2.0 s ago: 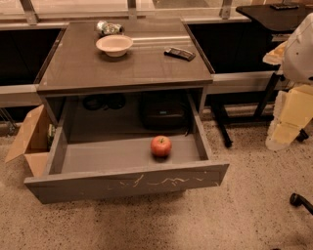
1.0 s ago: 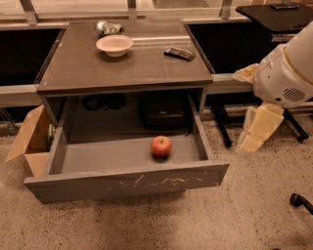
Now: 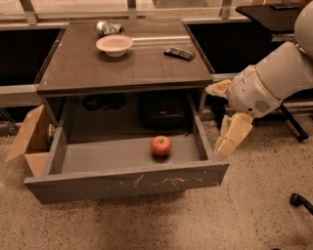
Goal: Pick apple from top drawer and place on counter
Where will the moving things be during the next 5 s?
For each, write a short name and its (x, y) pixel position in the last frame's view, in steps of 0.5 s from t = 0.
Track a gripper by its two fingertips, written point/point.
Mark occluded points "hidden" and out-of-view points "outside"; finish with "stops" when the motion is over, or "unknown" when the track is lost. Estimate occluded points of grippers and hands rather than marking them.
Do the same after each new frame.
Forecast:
robot gripper: (217, 158)/(206, 90) (202, 156)/(194, 93) (190, 154)/(183, 96) (182, 157)/(177, 104) (174, 154)/(171, 114) (168, 150)/(166, 122) (167, 153)/(165, 121) (165, 154)/(163, 124) (163, 156)/(161, 126) (161, 158)/(160, 128) (158, 156)/(157, 134)

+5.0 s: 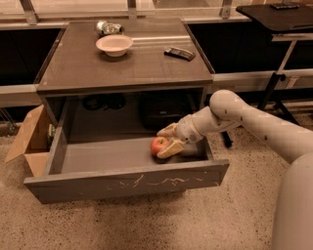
red apple: (160, 147) (159, 147) (159, 147) (159, 140) (159, 132) (157, 121) (152, 104) (150, 87) (149, 80) (149, 67) (151, 55)
robot gripper: (158, 156)/(157, 134) (157, 156)/(156, 136) (157, 156)/(156, 136) (158, 149)/(156, 128) (158, 141)/(155, 120) (157, 131)/(153, 108) (152, 114)/(147, 90) (148, 97)/(145, 72) (148, 91)/(146, 65) (146, 76)/(147, 52) (147, 62)/(150, 41)

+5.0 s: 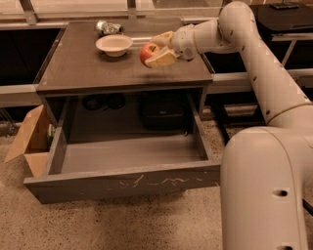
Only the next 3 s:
red apple: (151, 55) (153, 55) (155, 57) (155, 59) stops
black wheeled office chair: (302, 203) (301, 201) (299, 197) (299, 191) (299, 180) stops
robot gripper: (147, 62)/(150, 41) (148, 62)/(152, 42) (150, 63)/(154, 45) (150, 65)/(155, 48) (151, 65)/(156, 48) (152, 66)/(159, 47) (156, 69)/(168, 43)

